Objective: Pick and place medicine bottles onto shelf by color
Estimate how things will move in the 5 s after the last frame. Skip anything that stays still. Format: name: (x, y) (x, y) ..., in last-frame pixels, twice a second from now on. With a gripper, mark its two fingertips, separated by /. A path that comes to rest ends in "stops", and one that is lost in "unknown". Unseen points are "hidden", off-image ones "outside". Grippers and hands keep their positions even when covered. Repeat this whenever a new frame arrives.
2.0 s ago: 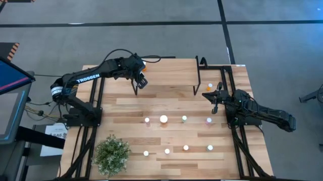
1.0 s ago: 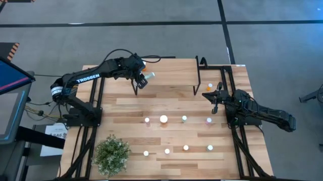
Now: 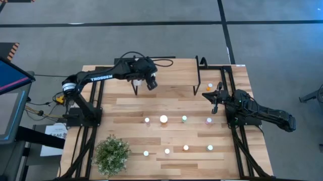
small green medicine bottle: (151, 76) (151, 76) (151, 76) (151, 76) (151, 81) (150, 92) (148, 102) stops
robot's left gripper: (151, 72)/(154, 77) (151, 73)/(153, 78) (151, 74)/(153, 78) (151, 75)/(152, 77) (155, 77)/(156, 80) (151, 89)/(151, 91) (149, 104)/(149, 107) stops

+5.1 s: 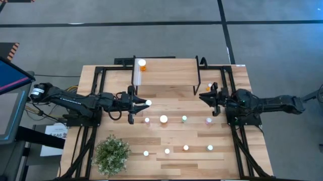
small green medicine bottle: (148, 104) (148, 104) (149, 105) (150, 105) (151, 106) (152, 106) (155, 106) stops
robot's left gripper: (149, 102)/(149, 105) (149, 103)/(149, 106) (149, 103)/(149, 106) (149, 103)/(149, 106) (154, 104)/(154, 106) (154, 104)/(154, 107) (157, 105)/(157, 109) (159, 105)/(159, 109) stops
robot's right gripper: (199, 97)/(199, 94) (187, 100)/(187, 95) (186, 99)/(186, 94) (186, 100)/(186, 95) (187, 105)/(186, 98) (188, 105)/(187, 98) (181, 107)/(180, 98) (165, 111)/(163, 101) (158, 110)/(156, 101) stops

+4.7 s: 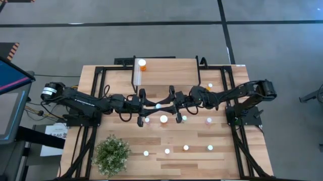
small green medicine bottle: (157, 107) (157, 105) (156, 100) (153, 88) (146, 77) stops
robot's left gripper: (159, 106)/(159, 109) (159, 105)/(159, 110) (155, 99)/(157, 107) (143, 93)/(146, 102) (134, 89)/(138, 97) (133, 89)/(138, 96) (133, 89)/(138, 96) (133, 89)/(138, 96) (134, 89)/(138, 96) (134, 90)/(138, 97) (136, 93)/(139, 101)
robot's right gripper: (158, 108)/(157, 104) (158, 107)/(157, 102) (158, 102)/(157, 97) (154, 87)/(154, 82) (144, 77)/(145, 73) (143, 74)/(144, 71) (144, 75)/(145, 71) (144, 76)/(146, 71) (147, 76)/(149, 70) (157, 86)/(158, 79) (170, 110)/(169, 102)

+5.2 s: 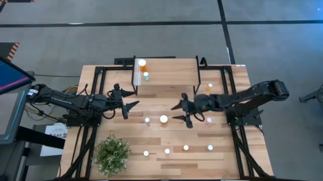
robot's right gripper: (172, 117)/(171, 109) (172, 123)/(171, 115) (169, 121)/(169, 113) (168, 123)/(168, 113) (167, 123)/(166, 111) (162, 126)/(162, 114) (160, 124)/(160, 111) (163, 124)/(163, 112) (163, 124)/(164, 112) (163, 124)/(164, 113) (162, 126)/(162, 115)

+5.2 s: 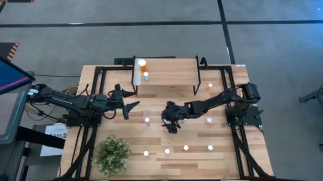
large orange medicine bottle: (165, 121) (166, 121) (166, 120) (169, 106) (175, 83) (184, 65) (186, 65) stops
robot's right gripper: (161, 126)/(161, 115) (164, 124)/(165, 114) (165, 123)/(165, 116) (165, 118)/(165, 111) (172, 85)/(175, 78) (182, 67)/(185, 61) (184, 66)/(188, 60) (185, 68)/(190, 62) (189, 66)/(195, 58) (201, 83)/(207, 76) (208, 87)/(216, 83)

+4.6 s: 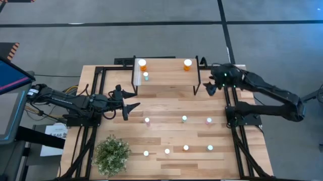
small orange medicine bottle: hidden (209, 87) hidden hidden hidden hidden (210, 72) (203, 73) (191, 76) stops
robot's right gripper: (203, 84)/(209, 78) (207, 87)/(215, 83) (206, 86)/(214, 83) (205, 87)/(211, 85) (206, 86)/(210, 85) (204, 83)/(207, 82) (208, 74)/(212, 73) (200, 71)/(203, 69) (188, 78)/(190, 74) stops

